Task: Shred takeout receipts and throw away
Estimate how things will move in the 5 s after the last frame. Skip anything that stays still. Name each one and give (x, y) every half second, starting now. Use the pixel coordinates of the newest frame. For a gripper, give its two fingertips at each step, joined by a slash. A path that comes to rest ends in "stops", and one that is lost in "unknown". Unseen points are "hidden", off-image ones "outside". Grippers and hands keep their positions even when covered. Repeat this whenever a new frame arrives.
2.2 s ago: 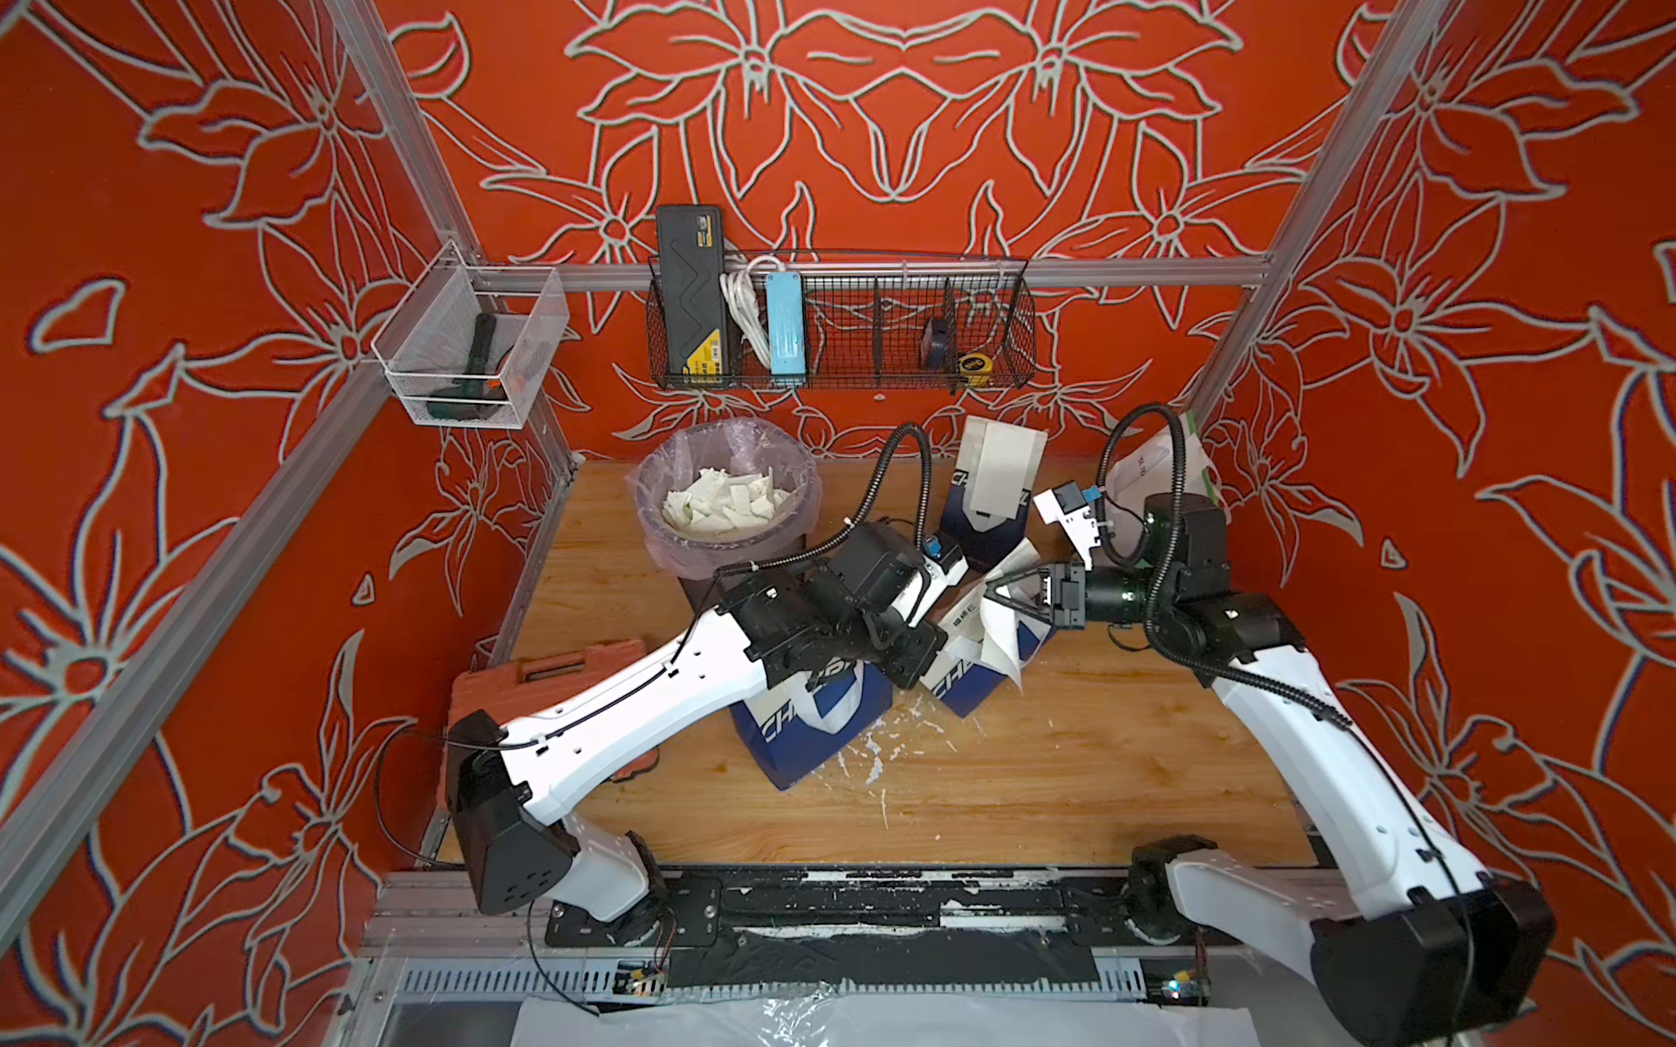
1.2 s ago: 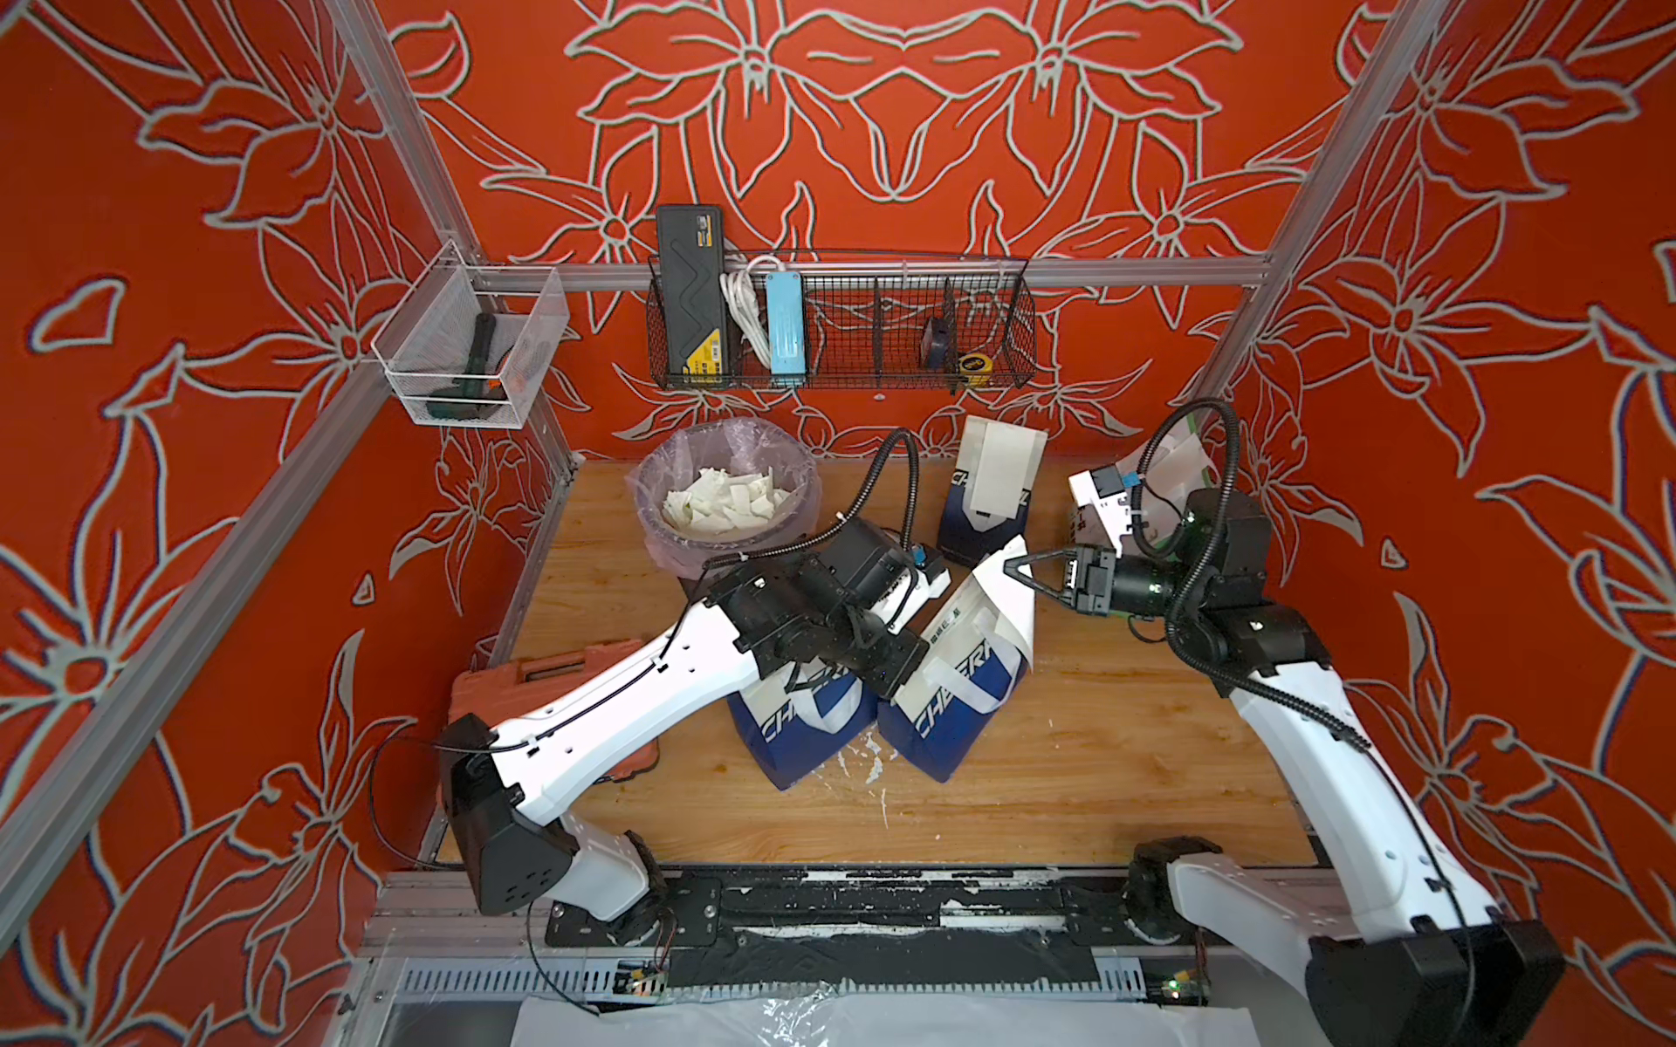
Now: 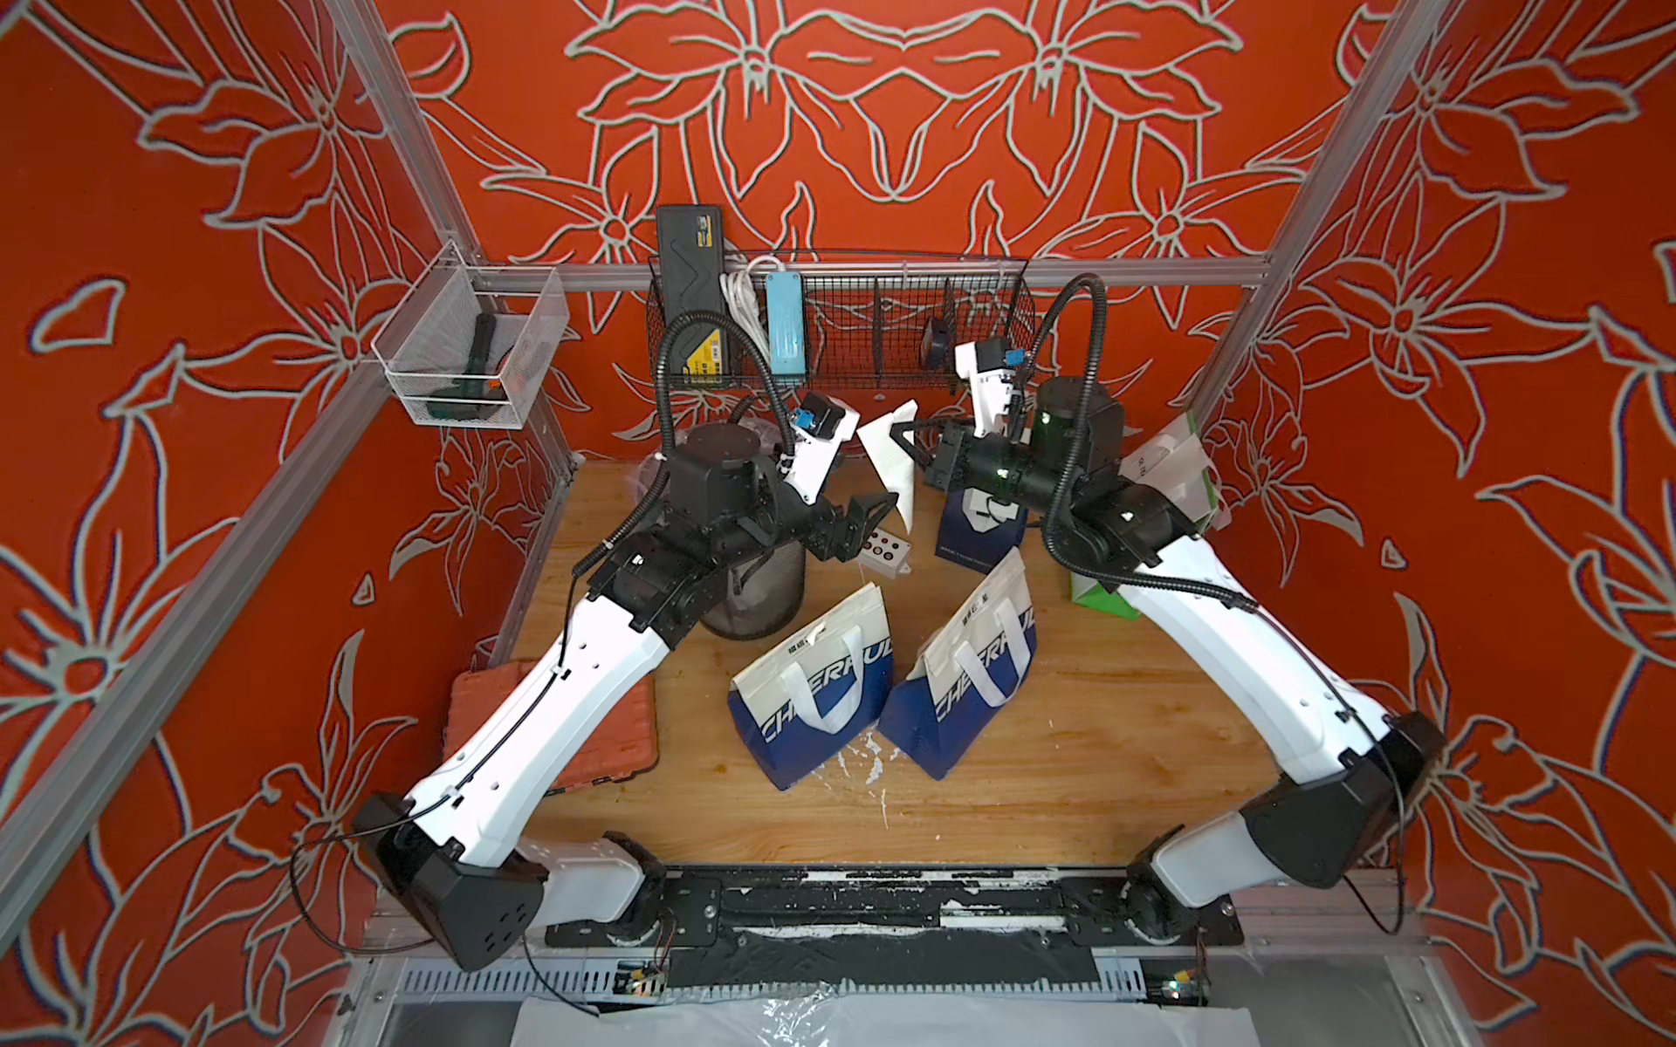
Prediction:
white paper receipt: (890, 455) (848, 463) hidden hidden hidden (712, 387) (733, 402) (750, 431) (756, 443) (750, 452) (767, 463)
robot's left gripper: (848, 459)/(895, 498) (835, 431)/(880, 466) (836, 432)/(863, 451) (845, 444)/(846, 445) (773, 422)/(774, 422) (714, 394)/(715, 395) (725, 394)/(727, 395) (754, 427)/(755, 427) (758, 437)/(759, 438) stops
robot's right gripper: (892, 430)/(893, 430) (848, 417)/(850, 417) (846, 418)/(848, 418) (841, 425)/(842, 425) (827, 438)/(828, 438) (793, 427)/(795, 425) (743, 474)/(762, 450) (758, 437)/(762, 404) (760, 423)/(760, 419) (764, 431)/(764, 430) (770, 432)/(770, 431)

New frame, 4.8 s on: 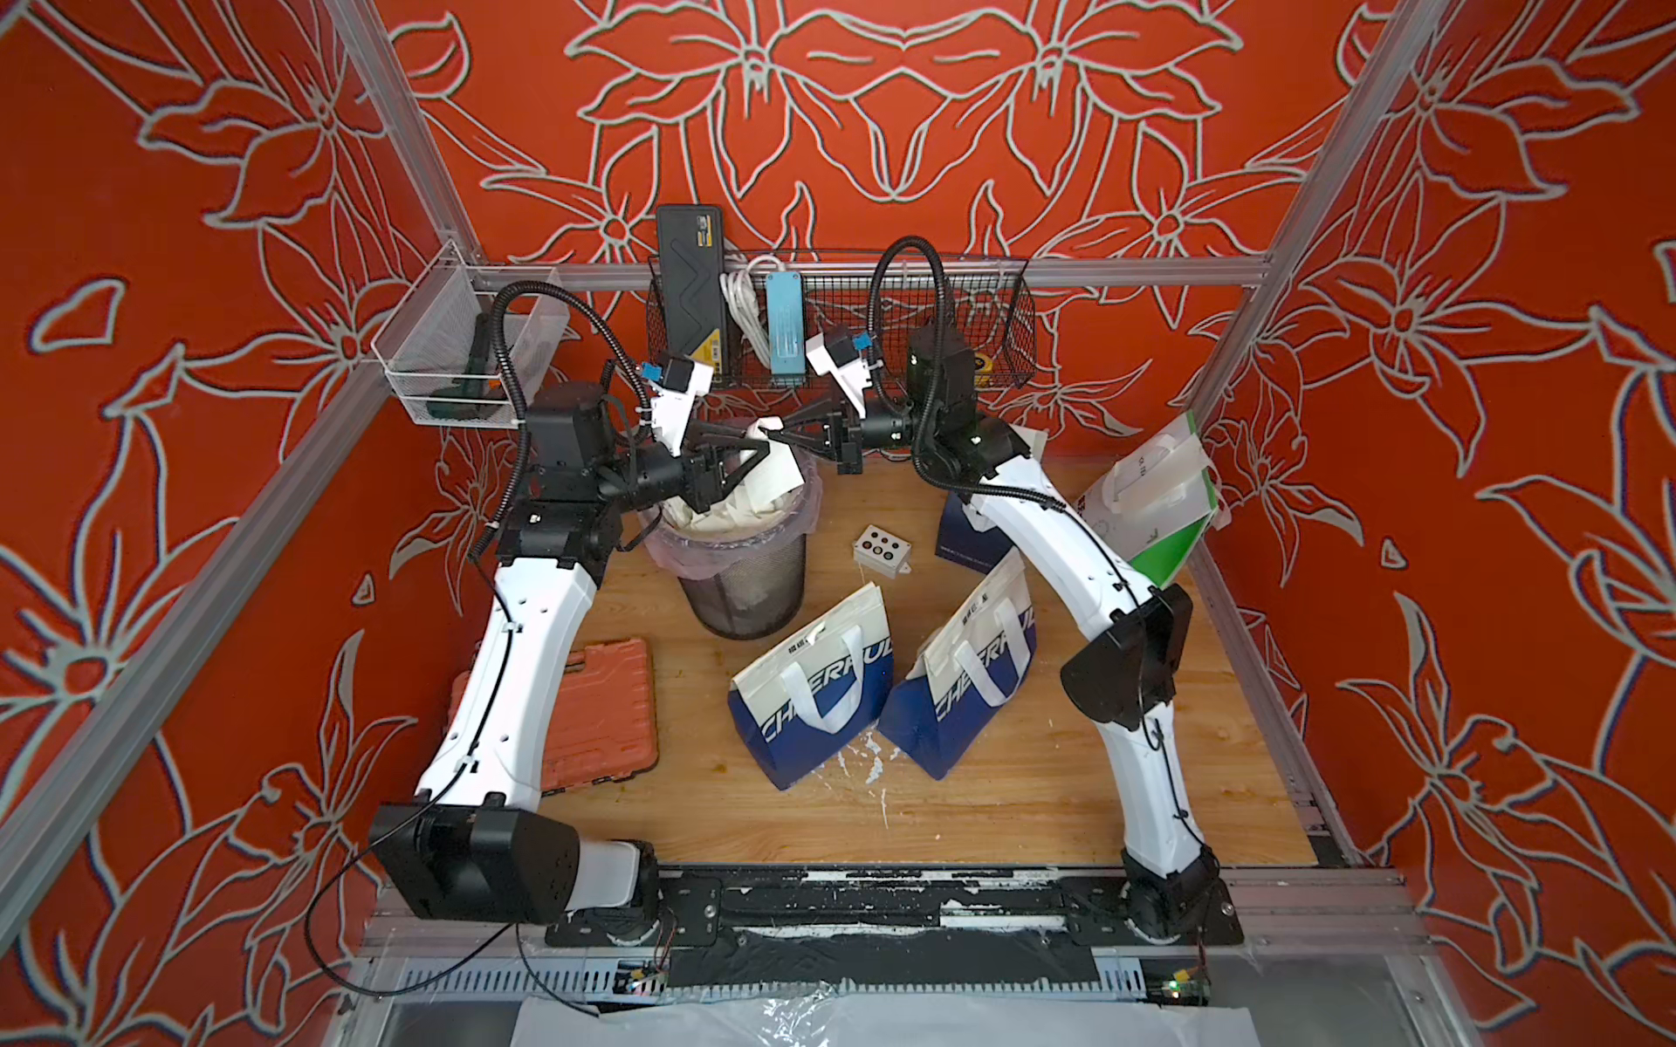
white paper receipt: (767, 466) (767, 458) (759, 442) (768, 451) (776, 458) (790, 429) (787, 439) (780, 450) stops
robot's left gripper: (753, 437)/(767, 448) (759, 439)/(760, 440) (761, 437)/(762, 437) (764, 433)/(765, 434) (747, 430)/(748, 430) (717, 441)/(725, 443) (721, 443)/(759, 457) (756, 428)/(780, 458) (771, 441)/(774, 446) (770, 441)/(771, 442) (753, 413)/(754, 414)
robot's right gripper: (769, 432)/(769, 431) (772, 431)/(772, 430) (777, 446)/(775, 434) (771, 439)/(771, 434) (769, 445)/(769, 443) (798, 389)/(798, 387) (785, 418)/(786, 417) (776, 422)/(777, 421) (770, 419)/(771, 418) (768, 420)/(768, 419) (790, 438)/(791, 436)

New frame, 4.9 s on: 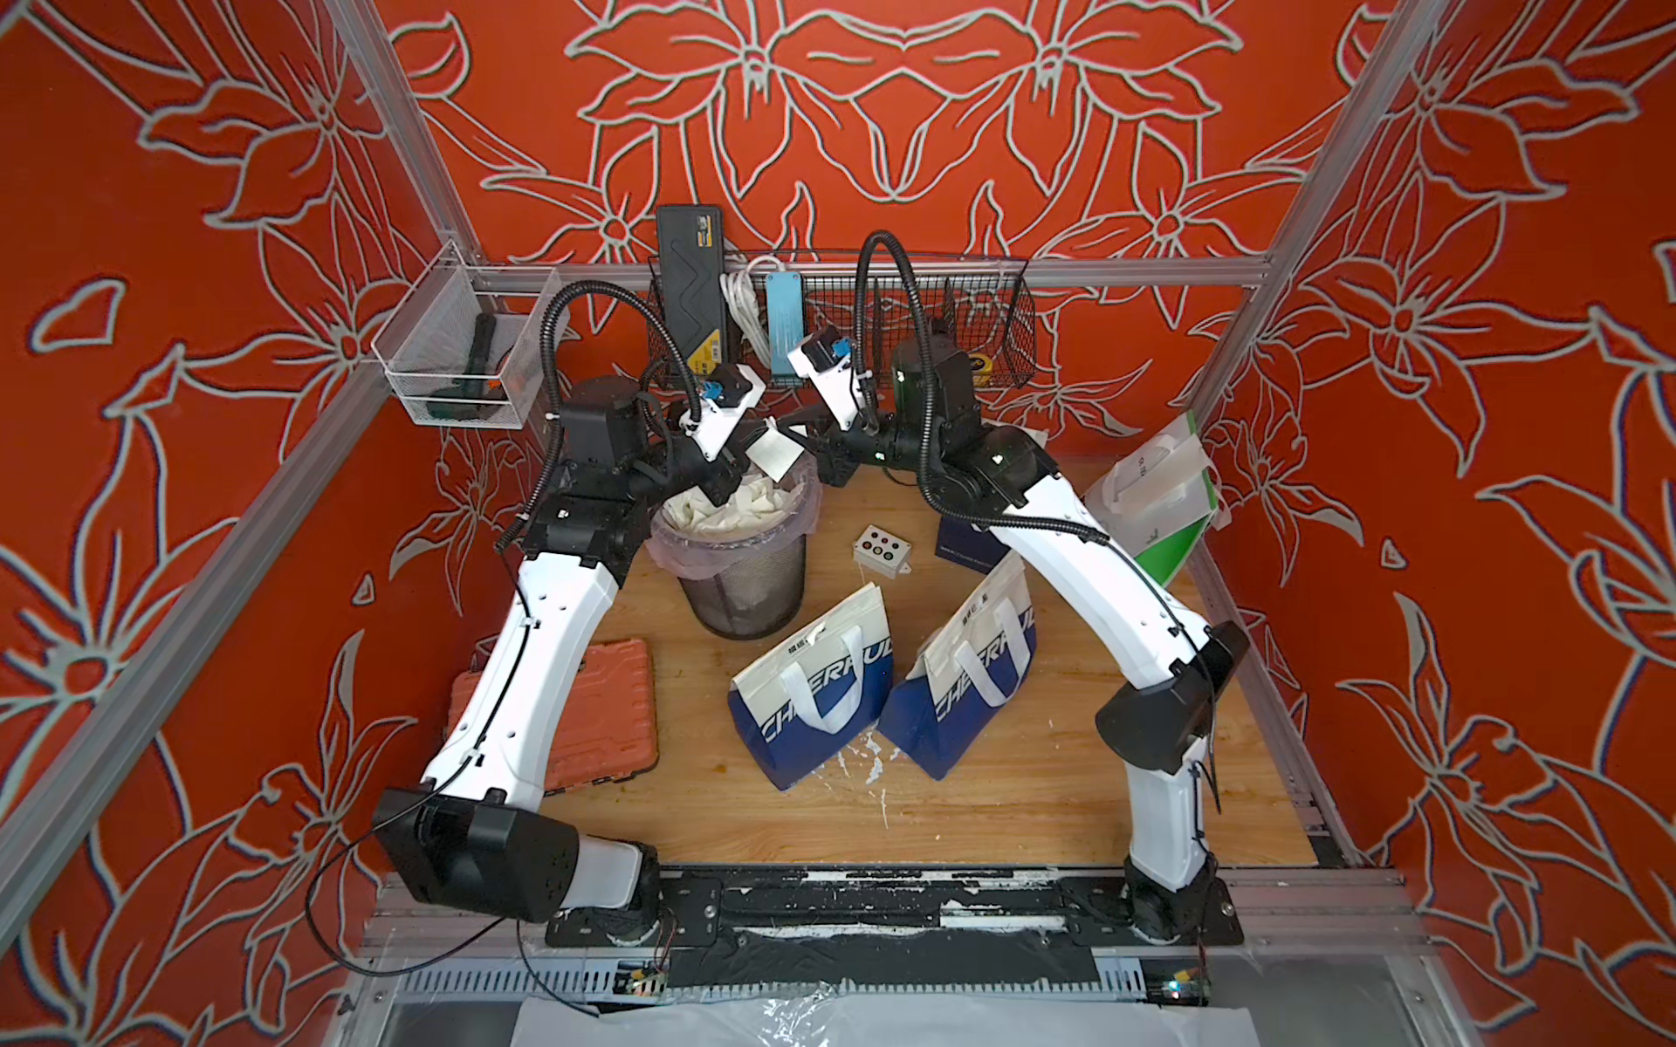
white paper receipt: (775, 453) (796, 479) (801, 437) hidden hidden hidden hidden (818, 453) (827, 481) (829, 476) (821, 433)
robot's left gripper: (763, 422)/(764, 423) (740, 404)/(752, 416) (777, 457)/(808, 493) (804, 451)/(837, 487) (803, 442)/(810, 448) (811, 445)/(813, 446) (811, 449)/(813, 451) (794, 443)/(796, 444) (777, 439)/(778, 440) (747, 421)/(766, 436) (795, 455)/(819, 492)
robot's right gripper: (782, 424)/(783, 423) (795, 447)/(796, 447) (811, 405)/(812, 405) (810, 405)/(811, 405) (811, 414)/(813, 413) (809, 423)/(815, 423) (807, 435)/(808, 435) (807, 446)/(809, 445) (812, 474)/(814, 473) (832, 478)/(833, 476) (831, 410)/(833, 409)

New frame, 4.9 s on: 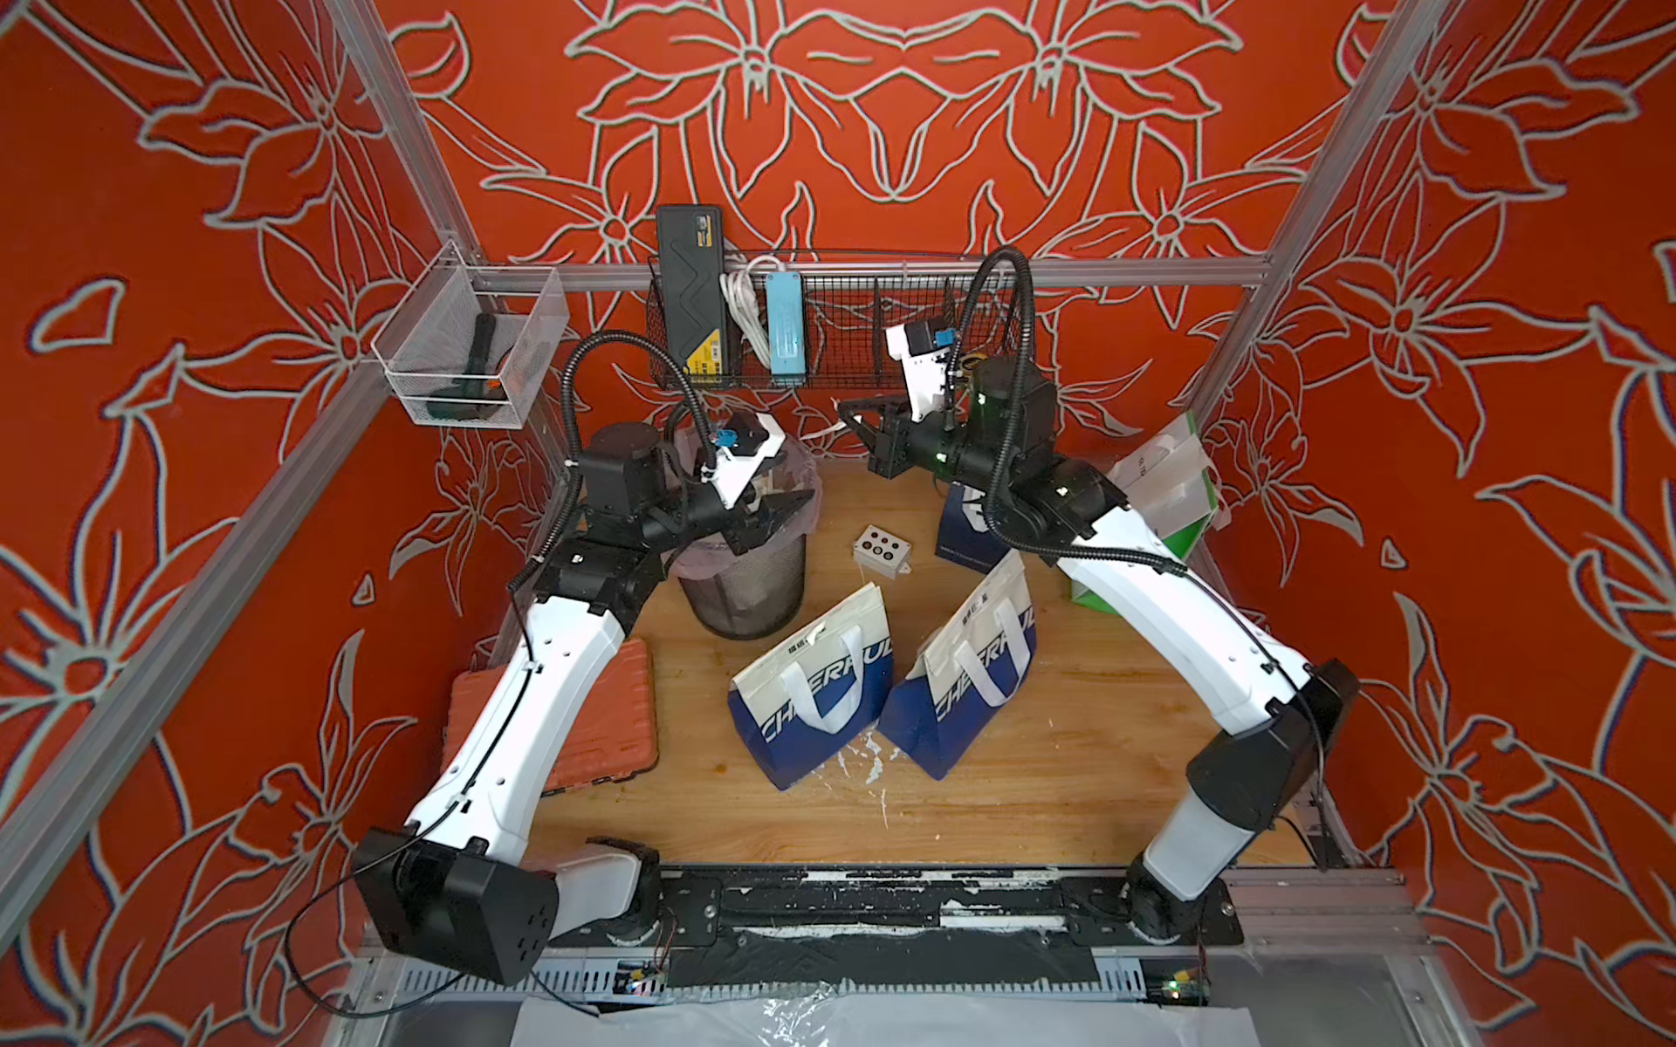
white paper receipt: (822, 432) (815, 437) (812, 440) (816, 442) (820, 443) (820, 440) (817, 449) (808, 450) (794, 439) (767, 456) (758, 466)
robot's left gripper: (786, 458)/(810, 493) (789, 434)/(814, 467) (807, 442)/(808, 444) (809, 444)/(810, 445) (813, 446)/(814, 448) (817, 449)/(818, 450) (809, 445)/(810, 447) (780, 422)/(782, 424) (724, 412)/(726, 413) (695, 423)/(738, 434) (696, 422)/(743, 433)
robot's right gripper: (837, 409)/(839, 409) (820, 423)/(822, 422) (814, 423)/(816, 422) (814, 444)/(830, 435) (819, 462)/(832, 448) (814, 459)/(818, 453) (816, 461)/(816, 460) (820, 495)/(820, 493) (809, 471)/(810, 469) (766, 494)/(767, 492) (762, 495)/(773, 480)

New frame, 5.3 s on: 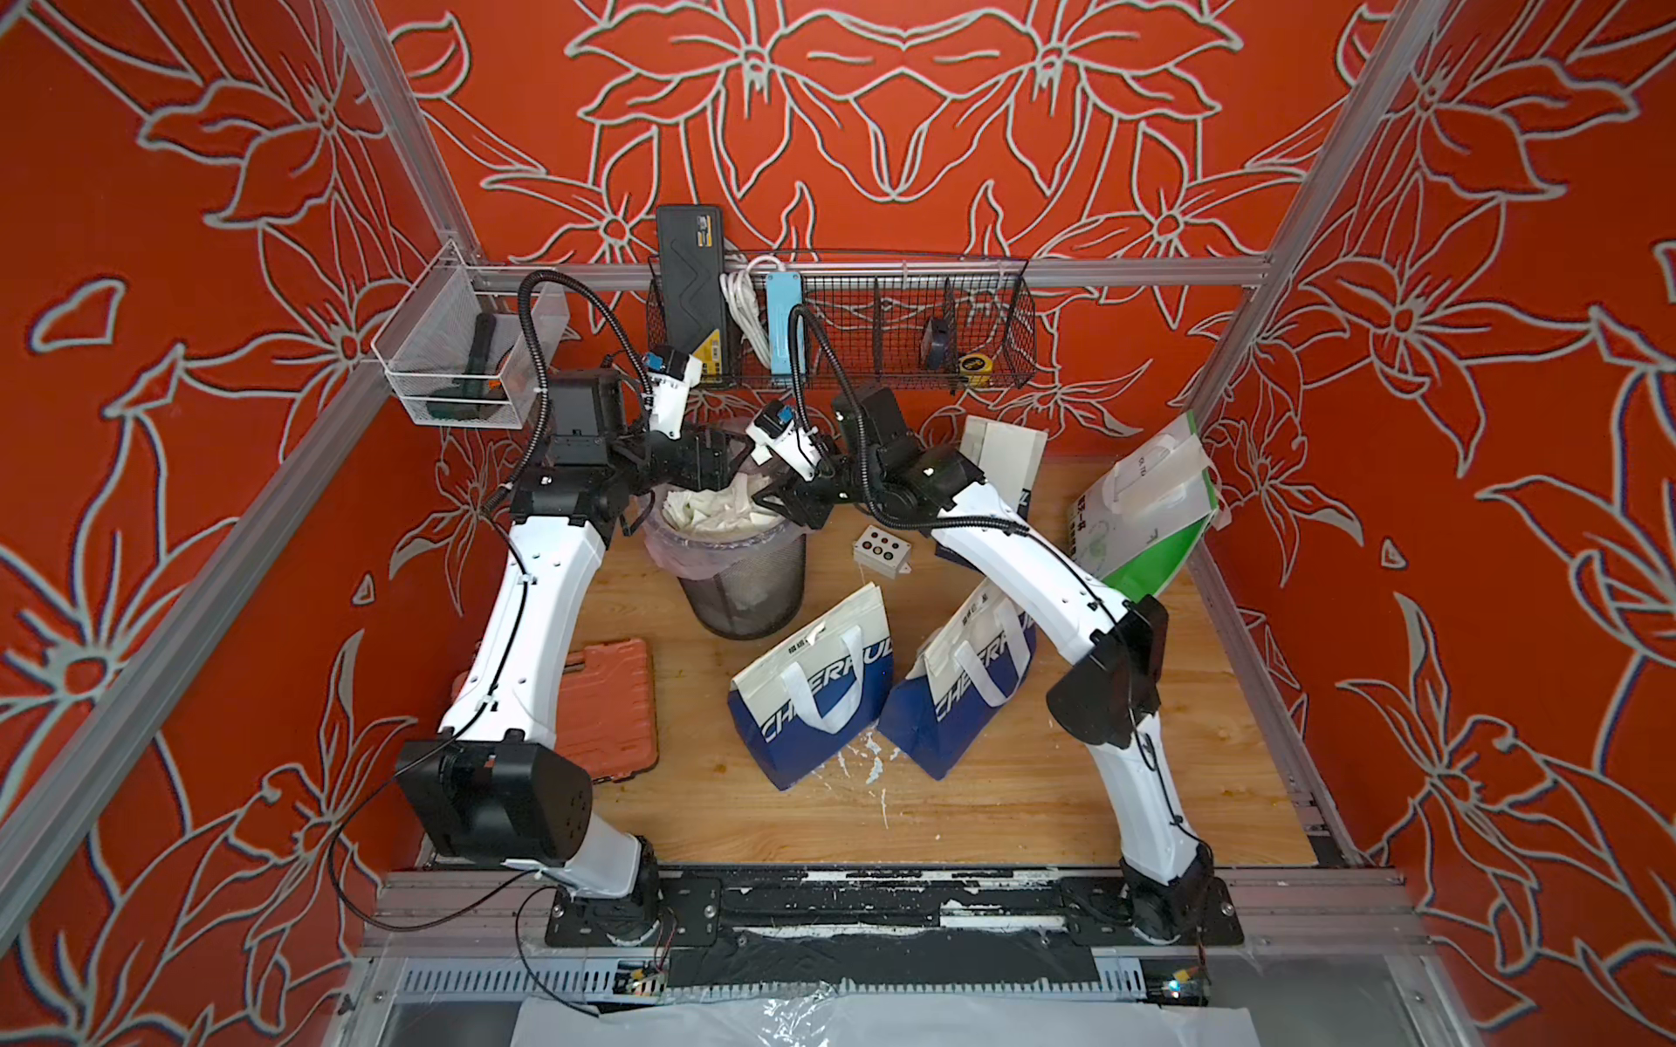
robot's left gripper: (706, 431)/(752, 443) (709, 442)/(755, 454) (697, 454)/(746, 466) (712, 453)/(757, 466) (705, 457)/(751, 470) (685, 465)/(735, 476) (720, 473)/(762, 495) (697, 449)/(746, 468) (794, 475)/(841, 506) (885, 515)/(927, 548) (905, 511)/(946, 542)
robot's right gripper: (754, 499)/(769, 475) (749, 473)/(768, 449) (771, 449)/(795, 426) (749, 483)/(769, 456) (748, 485)/(767, 456) (752, 469)/(773, 438) (751, 457)/(773, 429) (779, 465)/(807, 437) (974, 445)/(1014, 426) (1031, 455)/(1066, 444) (1019, 453)/(1049, 443)

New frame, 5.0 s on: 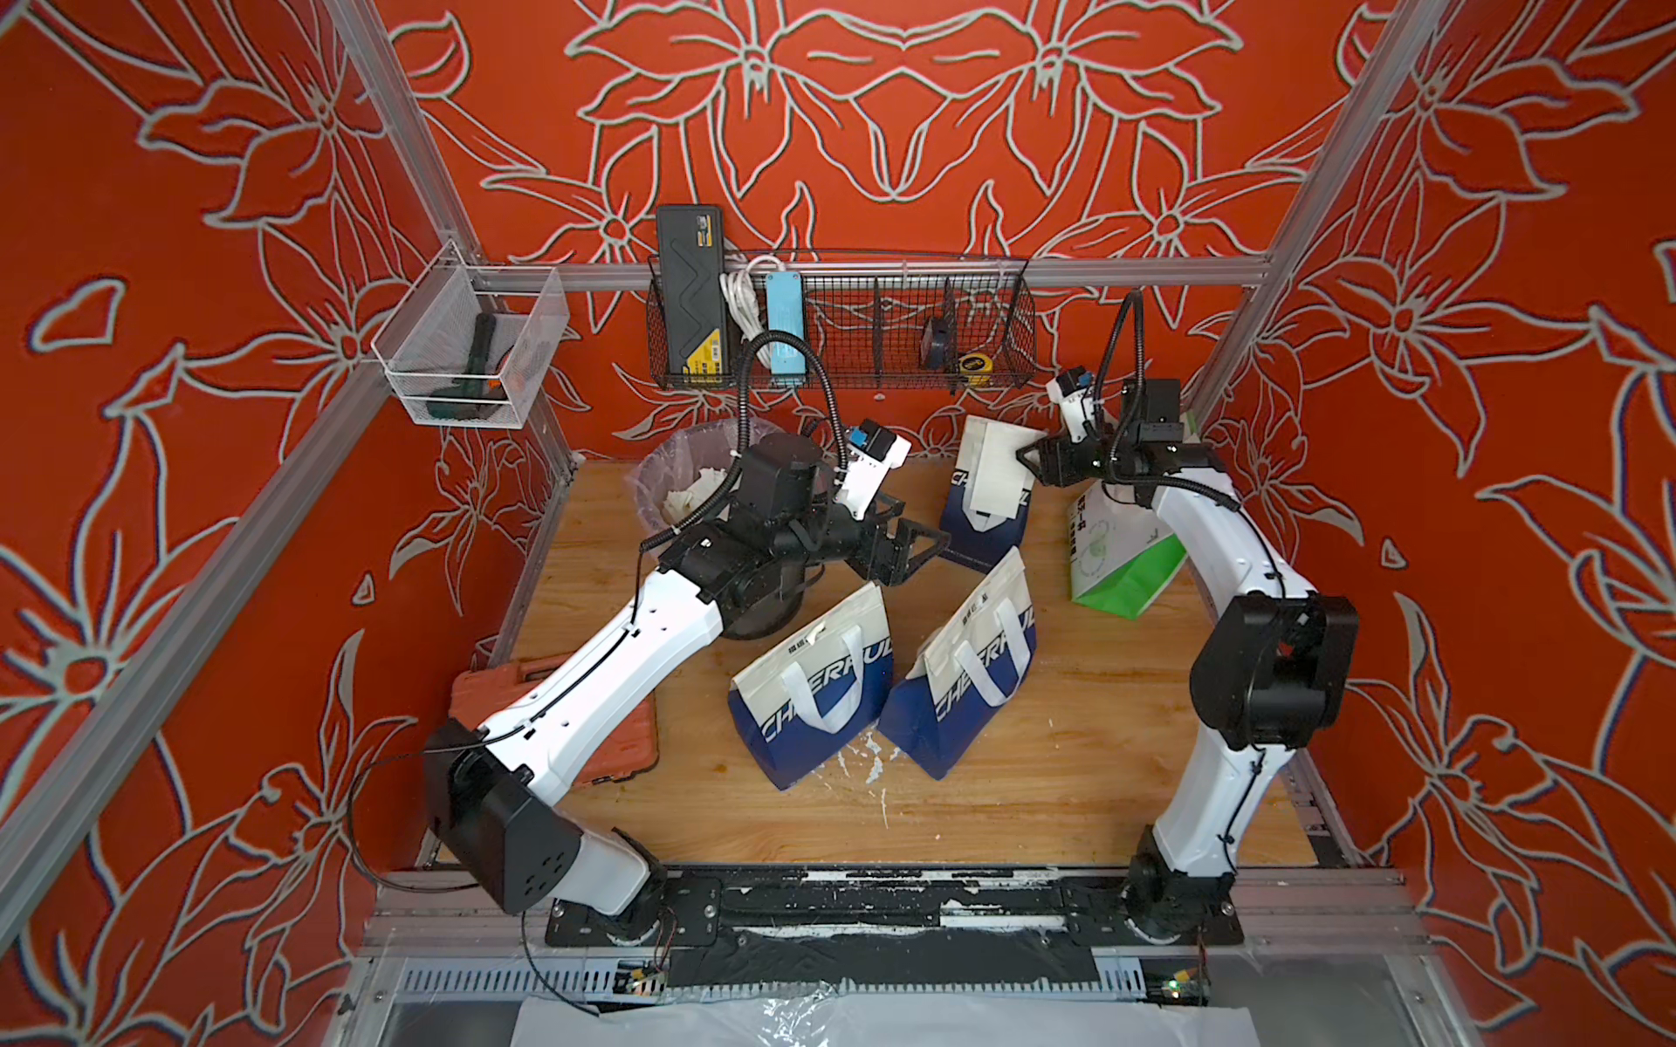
blue and white takeout bag: (990, 497) (985, 502) (975, 512) (966, 523) stops
white paper receipt: (998, 474) (994, 478) (987, 487) (982, 495) (980, 498) (983, 500) (985, 500) (985, 503) (987, 506) (980, 494) (965, 466)
robot's left gripper: (906, 509)/(948, 540) (937, 484)/(978, 510) (953, 474)/(991, 495) (956, 490)/(989, 504) (959, 486)/(984, 497) (971, 493)/(985, 499) (978, 485)/(994, 491) (989, 478)/(990, 479) (991, 475)/(992, 475) (987, 468)/(988, 468) (974, 441)/(975, 441)
robot's right gripper: (1020, 453)/(1049, 443) (1024, 449)/(1032, 446) (1018, 451)/(1019, 450) (1013, 475)/(1014, 475) (1011, 478)/(1012, 478) stops

